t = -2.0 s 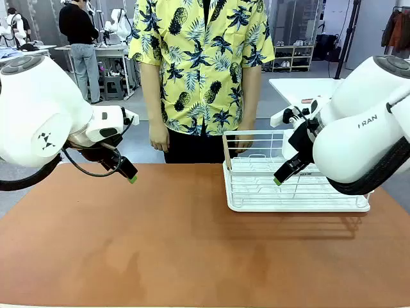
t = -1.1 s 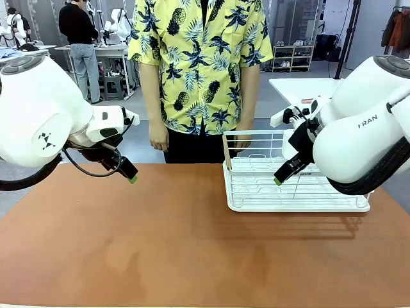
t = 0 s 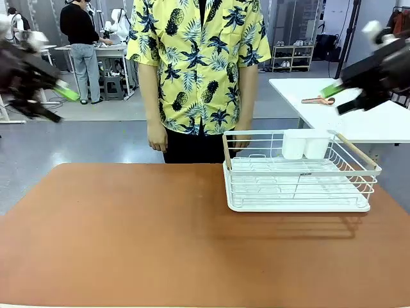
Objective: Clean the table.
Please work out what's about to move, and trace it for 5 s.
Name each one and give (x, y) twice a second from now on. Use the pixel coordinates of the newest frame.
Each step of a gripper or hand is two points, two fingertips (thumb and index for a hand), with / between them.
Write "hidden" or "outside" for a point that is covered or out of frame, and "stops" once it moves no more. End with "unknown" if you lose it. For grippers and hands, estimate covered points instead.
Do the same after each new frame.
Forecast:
pink-handled lint roller: (319, 100) (319, 100) (319, 100) (319, 100) (319, 100) (319, 100) (320, 100) (323, 90) (262, 92) (215, 96) (205, 91)
hand on the left: (167, 147)/(165, 152) (167, 147)/(165, 152) (168, 148)/(166, 153) (171, 154)/(167, 159) (178, 156)/(175, 162) (209, 140)/(205, 145) (219, 133)/(216, 139) (210, 133)/(206, 137) (206, 102)/(204, 109) (203, 84)/(202, 91) (195, 86)/(196, 94)
hand on the right: (233, 146)/(234, 151) (233, 146)/(234, 151) (233, 146)/(234, 151) (245, 129)/(247, 135) (261, 113)/(265, 119) (299, 102)/(303, 106) (315, 98)/(319, 100) (320, 90)/(321, 93) (262, 92)/(265, 96) (220, 88)/(221, 95) (215, 74)/(211, 85)
robot's left gripper: (69, 103)/(56, 124) outside outside outside stops
robot's right gripper: (340, 111)/(329, 93) outside outside outside stops

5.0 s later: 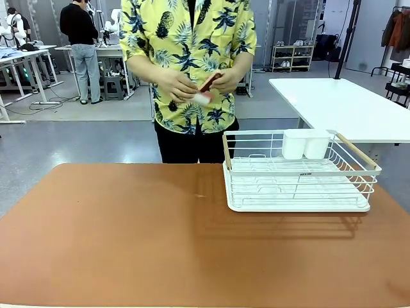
pink-handled lint roller: (205, 91) (263, 96) (300, 101) (305, 106) (300, 109) (293, 108) (292, 108) (297, 110) stops
hand on the left: (195, 86)/(196, 94) (185, 120)/(188, 127) (180, 141)/(183, 148) (183, 142)/(183, 150) (174, 143)/(173, 151) (166, 145)/(165, 152) (165, 146)/(164, 153) (167, 146)/(166, 153) stops
hand on the right: (215, 74)/(211, 85) (269, 87)/(262, 98) (304, 96)/(296, 107) (312, 99)/(301, 111) (308, 100)/(296, 113) (299, 98)/(288, 112) (297, 98)/(288, 112) (301, 101)/(293, 114) stops
robot's right gripper: outside outside outside outside outside (355, 109)/(344, 74) (329, 112)/(319, 77) (321, 118)/(310, 85) (313, 114)/(307, 95) (310, 108)/(309, 106) (311, 110)/(309, 103)

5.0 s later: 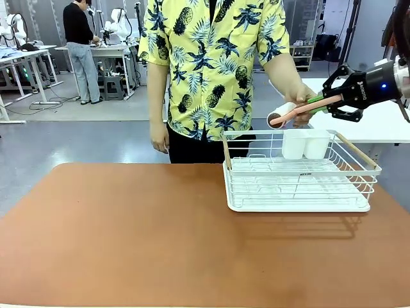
pink-handled lint roller: (299, 112) (299, 112) (299, 112) (299, 112) (299, 112) (299, 112) (299, 112) (300, 113) (305, 116) (307, 122) (306, 131)
white wire dish rack: (299, 173) (299, 173) (299, 173) (299, 173) (299, 171) (286, 156) (245, 130) (228, 122) (219, 117) (213, 113) (209, 110)
hand on the left: (168, 146)/(168, 153) (168, 148)/(167, 155) (184, 153)/(183, 160) (208, 154)/(208, 163) (227, 153)/(221, 172) (224, 148)/(214, 163) (185, 128)/(183, 140) (174, 117)/(171, 128) (172, 109)/(165, 119) (170, 106)/(161, 115) (168, 104)/(160, 114)
hand on the right: (301, 101)/(295, 116) (275, 98)/(271, 108) (259, 140)/(256, 146) (318, 132)/(326, 141) (338, 152)/(347, 165) (328, 144)/(340, 154) (291, 126)/(300, 136) (273, 118)/(280, 129) (266, 116)/(272, 128) (260, 113)/(266, 125) (255, 110)/(261, 121)
robot's right gripper: (311, 110)/(309, 103) (312, 111)/(309, 103) (312, 111)/(309, 103) (312, 111)/(309, 103) (312, 111)/(309, 103) (312, 111)/(309, 103) (311, 111)/(309, 103) (311, 111)/(309, 103) (311, 112)/(308, 105) (332, 102)/(327, 98) (320, 122)/(315, 119)

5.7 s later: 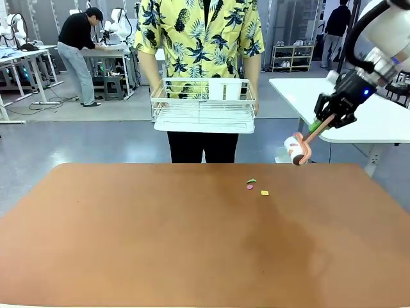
pink-handled lint roller: (306, 142) (301, 164) (301, 164) (298, 172) (296, 170) (292, 159) (288, 147) (284, 136) (281, 129) (281, 130) (300, 131)
white wire dish rack: (204, 106) (203, 107) (202, 109) (204, 110) (204, 110) (204, 110) (203, 110) (203, 110) (202, 110) (200, 111) (195, 111)
pink paper scrap: (250, 187) (250, 187) (250, 187) (250, 187) (252, 182) (259, 170) (265, 157) (271, 144) (275, 137) (274, 138) (294, 139)
yellow paper scrap: (265, 193) (265, 193) (265, 193) (265, 193) (267, 188) (273, 177) (279, 167) (285, 156) (288, 150) (288, 150) (309, 152)
hand on the left: (165, 103)/(158, 113) (164, 105)/(156, 114) (163, 106)/(155, 116) (164, 107)/(157, 116) (164, 106)/(157, 116) (163, 106)/(156, 116) (162, 106)/(155, 116) (162, 106)/(155, 116) (160, 106)/(153, 116) (157, 107)/(150, 117) (151, 108)/(145, 119)
hand on the right: (248, 105)/(254, 115) (249, 106)/(256, 117) (249, 108)/(256, 118) (249, 108)/(256, 118) (249, 108)/(256, 119) (249, 108)/(256, 118) (248, 108)/(255, 118) (248, 107)/(255, 118) (247, 107)/(253, 118) (245, 108)/(251, 118) (240, 107)/(247, 118)
robot's right gripper: (316, 132)/(311, 129) (311, 156)/(307, 153) (311, 156)/(307, 153) (310, 168)/(306, 164) (303, 169)/(300, 165) (240, 174)/(236, 170) (228, 174)/(225, 170) (260, 131)/(255, 128) (260, 131)/(255, 128) (292, 121)/(286, 118) (295, 121)/(290, 119)

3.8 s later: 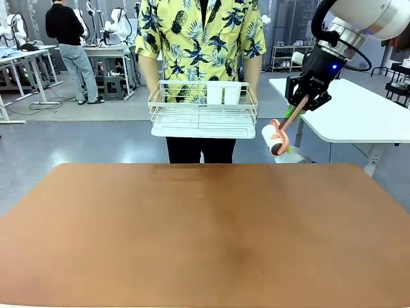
pink-handled lint roller: (281, 129) (281, 130) (281, 130) (329, 132) (365, 144) stops
white wire dish rack: (202, 110) (201, 110) (199, 111) (190, 112) (185, 115) (191, 117) (196, 133) (200, 157) (204, 178) stops
pink paper scrap: (275, 137) (274, 137) (274, 138) (323, 141) (358, 155) stops
yellow paper scrap: (288, 150) (288, 150) (288, 151) (342, 153) (383, 168) stops
hand on the left: (161, 106)/(154, 116) (158, 107)/(152, 117) (154, 108)/(149, 117) (146, 109)/(140, 121) (142, 111)/(136, 123) (147, 112)/(138, 123) (147, 119)/(137, 133) (143, 132)/(134, 147) (142, 150)/(130, 162) (142, 148)/(134, 157) (176, 145)/(175, 153)
hand on the right: (247, 107)/(254, 117) (245, 107)/(252, 118) (243, 108)/(250, 118) (234, 107)/(242, 118) (229, 108)/(237, 119) (238, 111)/(245, 122) (245, 127)/(256, 135) (253, 149)/(267, 156) (264, 158)/(277, 168) (270, 151)/(280, 162) (263, 142)/(265, 149)
robot's right gripper: (260, 131)/(255, 128) (260, 131)/(255, 128) (291, 121)/(286, 119) (335, 119)/(328, 118) (379, 134)/(371, 133) (376, 131)/(368, 130) stops

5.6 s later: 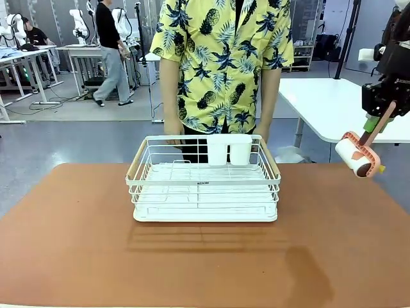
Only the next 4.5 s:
pink-handled lint roller: (364, 145) (364, 145) (364, 153) (352, 152) (340, 151) (330, 154) (330, 168) (328, 172) (325, 180) (325, 184)
pink paper scrap: (357, 155) (357, 155) (359, 163) (350, 162) (341, 161) (335, 163) (337, 175) (335, 179) (332, 185) (332, 190)
hand on the left: (183, 142)/(182, 150) (171, 141)/(167, 148) (161, 142)/(159, 148) (166, 143)/(163, 150) (170, 144)/(168, 151) (173, 145)/(172, 153) (173, 145)/(171, 153) stops
hand on the right: (254, 141)/(256, 148) (256, 142)/(259, 150) (217, 138)/(216, 146) (224, 139)/(224, 147) (231, 140)/(231, 148) (236, 141)/(238, 149) stops
robot's right gripper: (376, 131)/(368, 130) (376, 131)/(368, 130) (375, 138)/(367, 138) (372, 142)/(364, 142) (364, 132)/(358, 133) (335, 145)/(335, 150) (336, 154)/(338, 160) (333, 160)/(335, 165) (331, 168)/(333, 174) (331, 171)/(333, 180)

